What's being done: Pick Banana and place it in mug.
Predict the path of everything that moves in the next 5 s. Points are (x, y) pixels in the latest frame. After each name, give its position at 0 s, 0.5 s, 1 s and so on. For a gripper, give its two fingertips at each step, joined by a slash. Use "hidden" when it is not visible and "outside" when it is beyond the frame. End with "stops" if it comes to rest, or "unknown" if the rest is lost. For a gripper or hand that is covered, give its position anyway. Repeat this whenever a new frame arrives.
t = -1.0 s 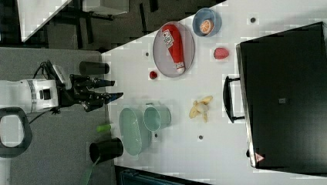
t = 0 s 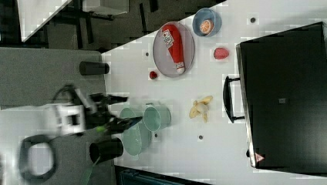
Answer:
peeled yellow toy banana: (201, 108) (201, 108) (201, 108) (199, 106) (182, 105) (150, 104) (127, 106) (136, 113) (145, 120) (151, 124) (154, 120)
black two-finger robot gripper: (128, 99)/(143, 118) (160, 101)/(173, 116) (192, 104)/(203, 115) (195, 105)/(204, 111) (181, 106)/(187, 109) (149, 106)/(156, 108) (127, 108)/(134, 110) (135, 115)/(141, 118) (142, 122)/(148, 126) (144, 122)/(150, 129) (135, 113)/(144, 126)

